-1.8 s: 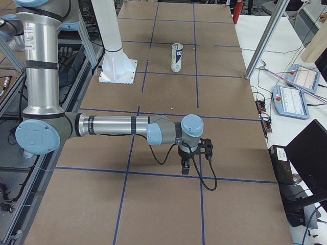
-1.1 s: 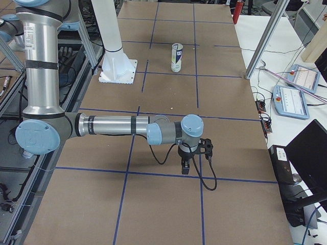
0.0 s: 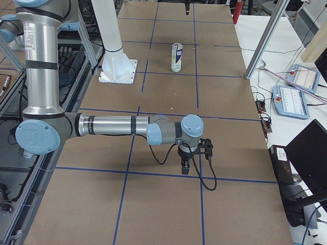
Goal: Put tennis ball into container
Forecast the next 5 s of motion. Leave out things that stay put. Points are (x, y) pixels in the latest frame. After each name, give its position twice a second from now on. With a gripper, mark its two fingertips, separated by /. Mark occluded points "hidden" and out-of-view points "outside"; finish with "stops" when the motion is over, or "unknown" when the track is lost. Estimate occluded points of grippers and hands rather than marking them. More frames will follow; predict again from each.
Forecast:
yellow tennis ball: hidden hidden hidden hidden hidden hidden hidden (178, 33) (176, 26) (177, 29) (177, 35)
robot's left gripper: (186, 11)/(186, 16) (183, 27)/(183, 32) (182, 39)/(182, 44) (178, 44)/(179, 50) (175, 46)/(176, 52) (175, 46)/(175, 52) (175, 44)/(175, 48) (176, 28)/(176, 31) (174, 24)/(174, 27) (175, 31)/(176, 34) (178, 38)/(179, 41)

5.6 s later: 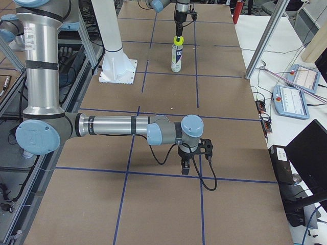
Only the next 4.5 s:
yellow tennis ball: (178, 41) (178, 47) (177, 51) stops
robot's left gripper: (175, 39)/(176, 43) (174, 36)/(175, 41) (178, 28)/(179, 32) (189, 12)/(190, 17) outside/(191, 4) outside outside/(180, 3) stops

